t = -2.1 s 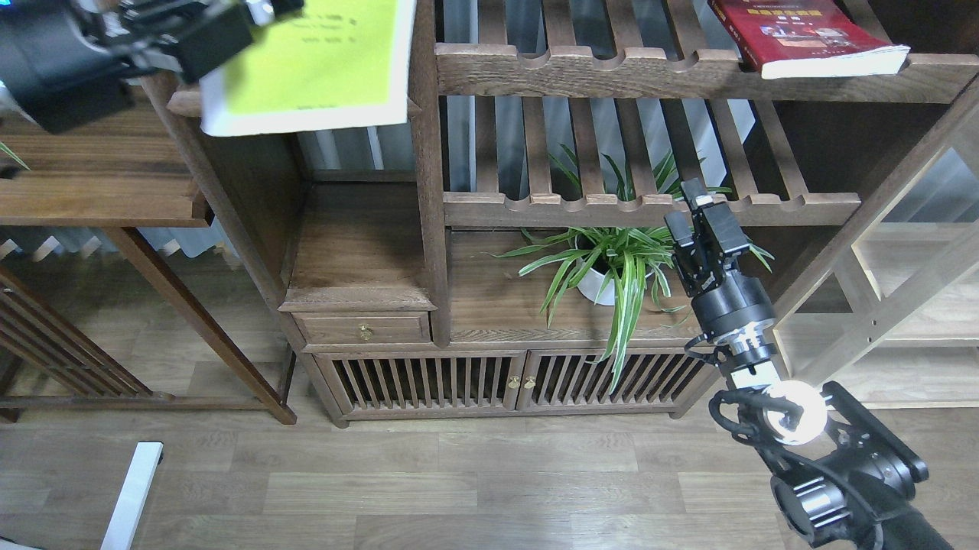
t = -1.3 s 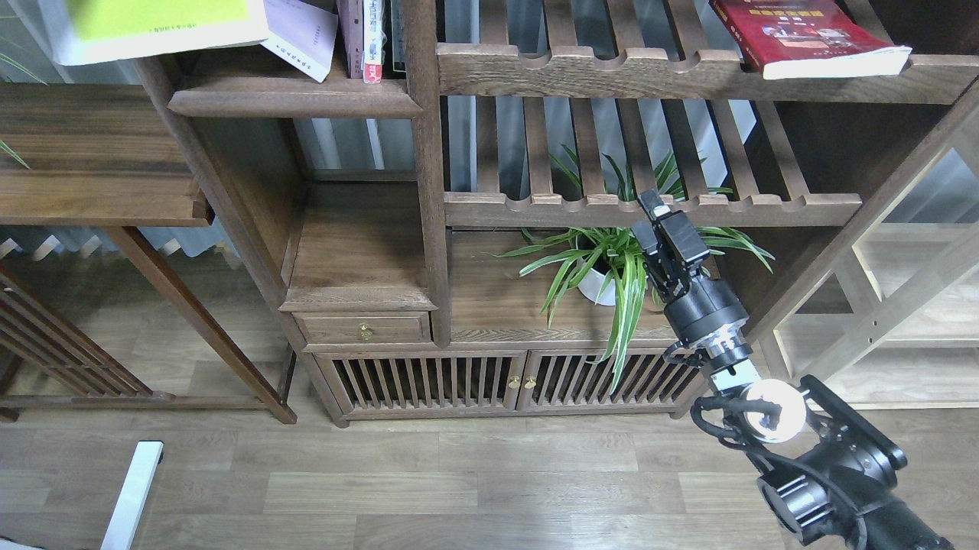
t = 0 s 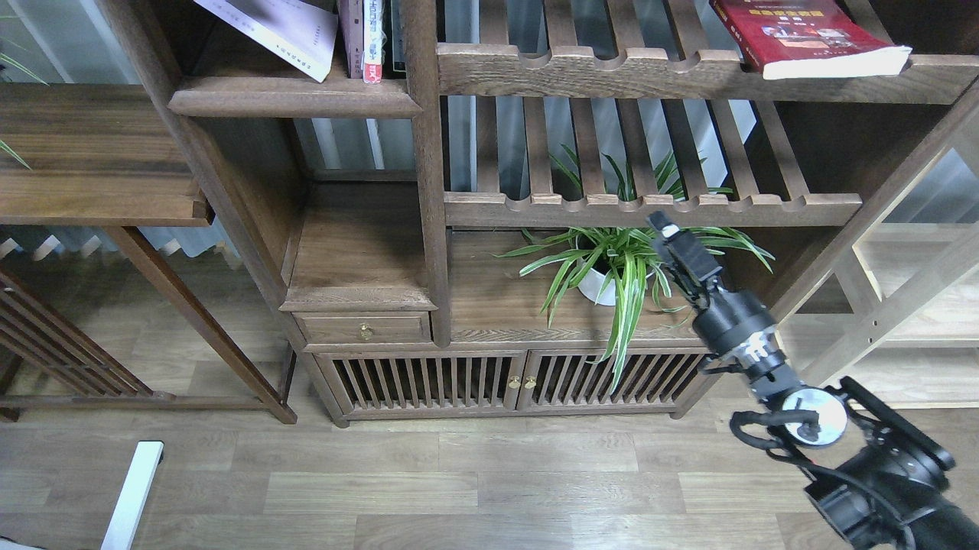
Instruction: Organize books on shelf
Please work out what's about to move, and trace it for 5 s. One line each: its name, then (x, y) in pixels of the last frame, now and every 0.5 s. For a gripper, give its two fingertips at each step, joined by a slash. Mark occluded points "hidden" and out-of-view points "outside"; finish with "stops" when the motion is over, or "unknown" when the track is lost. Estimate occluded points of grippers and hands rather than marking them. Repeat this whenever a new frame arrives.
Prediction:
robot's right gripper: (685, 212)/(635, 244) (729, 215)/(677, 246) (736, 216)/(683, 246) (785, 190)/(726, 218) (798, 188)/(738, 213) (784, 186)/(725, 211) (765, 142)/(704, 167) (755, 126)/(693, 152) (761, 123)/(699, 149) stops

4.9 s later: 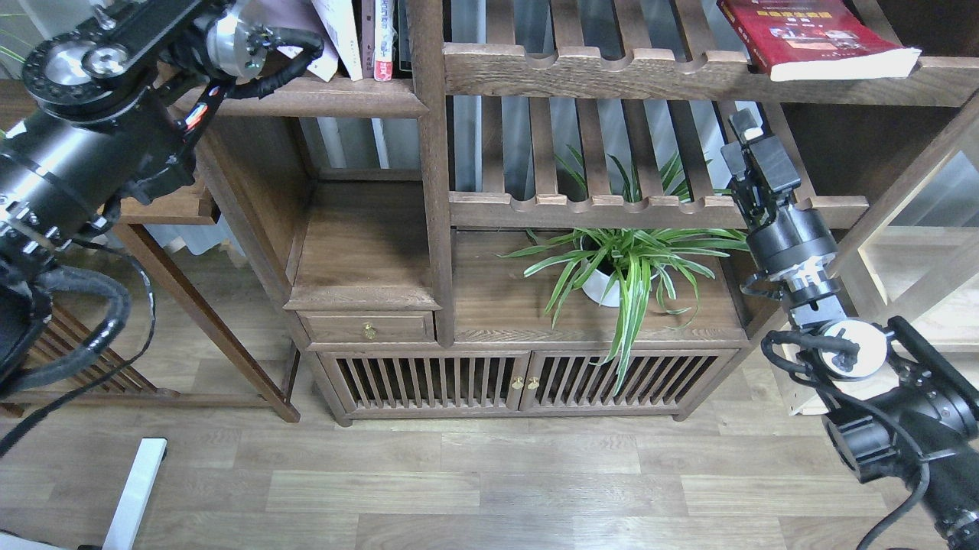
yellow-green book: (335, 24) (304, 24) (291, 24) stops
robot's left gripper: outside outside outside outside outside/(340, 23) (496, 66)/(551, 152) (513, 114)/(571, 192) (515, 115)/(572, 193) (513, 115)/(570, 194) (514, 112)/(571, 192) (518, 107)/(576, 188)
robot's right gripper: (764, 119)/(701, 145) (757, 126)/(695, 152) (747, 137)/(687, 165) (799, 122)/(733, 145) (827, 110)/(758, 128) (861, 88)/(788, 104) (872, 49)/(795, 67) (857, 44)/(783, 65) (845, 39)/(779, 58) (823, 39)/(821, 39) (847, 52)/(846, 52)

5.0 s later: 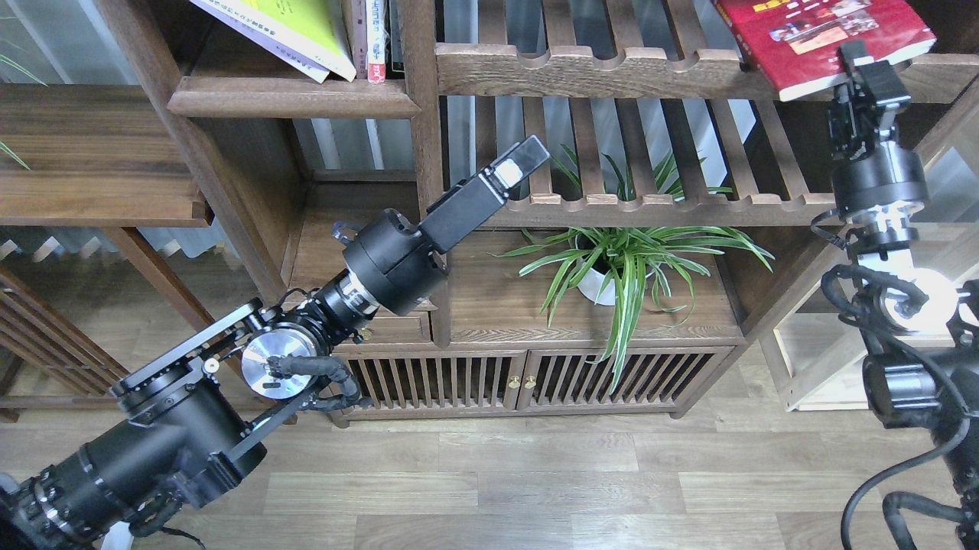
red book: (821, 34) (802, 35) (757, 34) (701, 28) (657, 32) (616, 34) (578, 39) (553, 46) (564, 43) stops
robot's left gripper: (518, 107)/(575, 188) (517, 93)/(579, 168) (500, 57)/(570, 128) (518, 69)/(577, 138) (483, 10)/(544, 73) (479, 10)/(537, 68) outside/(538, 39) outside/(520, 34) (488, 1)/(531, 44) (532, 8)/(556, 35) (551, 9)/(551, 9)
robot's right gripper: (845, 52)/(844, 52) (865, 52)/(865, 52) (773, 49)/(773, 49) (711, 40)/(711, 40) (671, 46)/(671, 46) (634, 40)/(634, 40) (576, 51)/(576, 51) (554, 76)/(553, 76) (562, 65)/(561, 66) (559, 66)/(558, 67) (566, 63)/(552, 70)

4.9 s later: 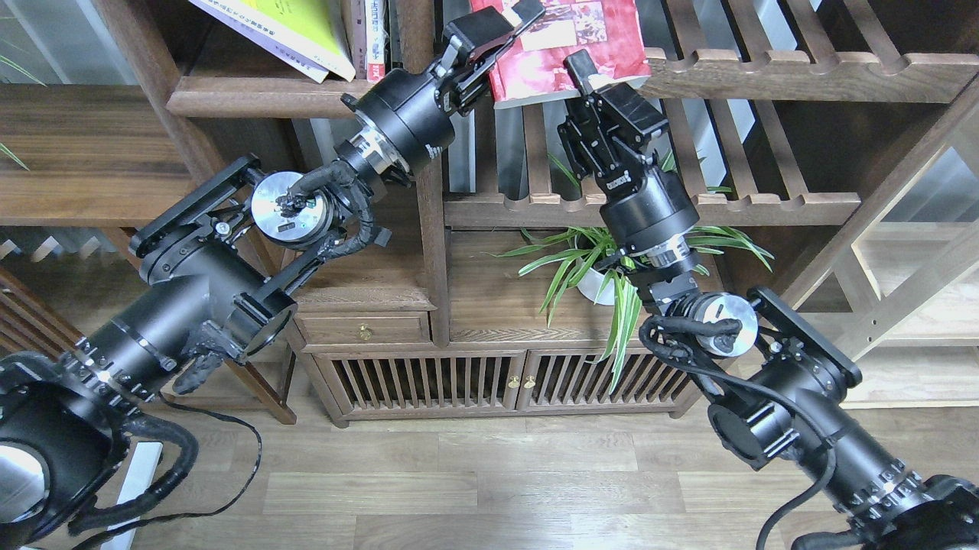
red book: (561, 41) (573, 50) (618, 68) (589, 65) (506, 29) (409, 7) (285, 2) hidden hidden hidden hidden
robot's left gripper: (550, 10)/(550, 10) (572, 32)/(572, 32) (620, 73)/(620, 73) (583, 47)/(583, 47) outside outside outside outside outside outside outside
robot's right gripper: (562, 64)/(554, 68) (603, 86)/(553, 113) (685, 102)/(636, 121) (719, 109)/(669, 126) (727, 109)/(677, 125) (730, 110)/(679, 126) (731, 113)/(680, 128) (731, 114)/(680, 130) (740, 109)/(689, 124) (758, 85)/(704, 100) (757, 84)/(703, 98)

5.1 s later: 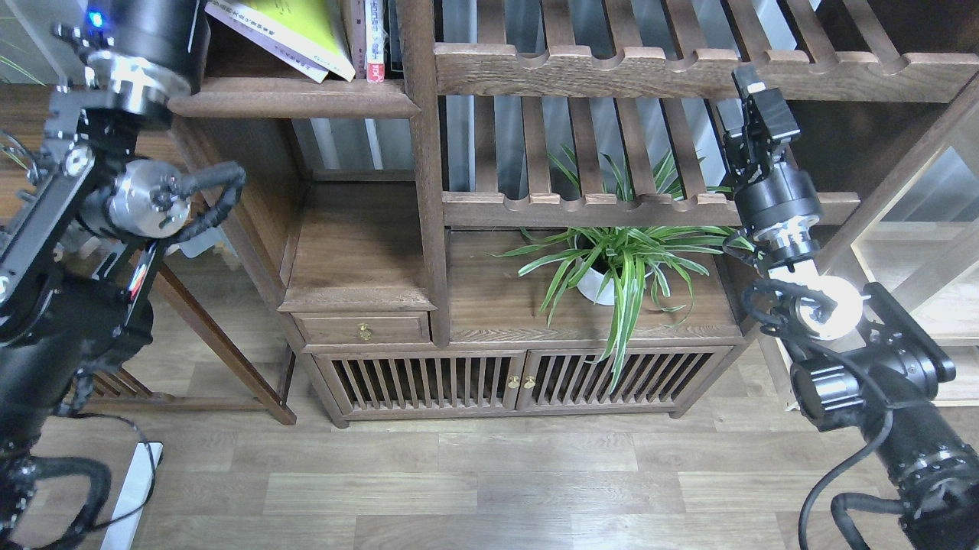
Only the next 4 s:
robot's left gripper: outside outside outside outside outside outside outside outside outside/(533, 54)
robot's right gripper: (757, 82)/(703, 96) (768, 74)/(712, 87) (773, 72)/(718, 85) (775, 72)/(719, 85) (770, 72)/(714, 85) (766, 72)/(708, 86) (770, 76)/(708, 91) (761, 68)/(696, 85) (759, 56)/(694, 77)

